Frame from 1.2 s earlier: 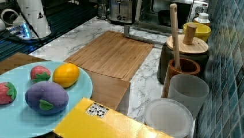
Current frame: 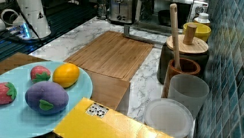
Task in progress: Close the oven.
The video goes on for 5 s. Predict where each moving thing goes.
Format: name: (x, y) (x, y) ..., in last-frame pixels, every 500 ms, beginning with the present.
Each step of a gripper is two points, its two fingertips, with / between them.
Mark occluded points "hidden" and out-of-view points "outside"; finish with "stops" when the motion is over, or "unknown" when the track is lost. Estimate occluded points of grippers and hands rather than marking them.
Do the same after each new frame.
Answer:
toaster oven glass door: (157, 35) (157, 35) (157, 35) (157, 35) (157, 35) (157, 35) (157, 35) (157, 35) (157, 34) (158, 30) (158, 26)
robot gripper: outside outside (136, 29)/(126, 27) (137, 35)/(127, 32) (138, 40)/(129, 37) (140, 38)/(128, 36) (140, 37)/(128, 35) (140, 39)/(127, 35) (140, 37)/(126, 33) (142, 30)/(129, 24) (148, 22)/(133, 14)

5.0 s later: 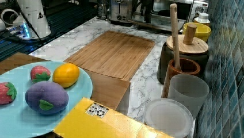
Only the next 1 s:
toaster oven glass door: (158, 26) (161, 20) (164, 14)

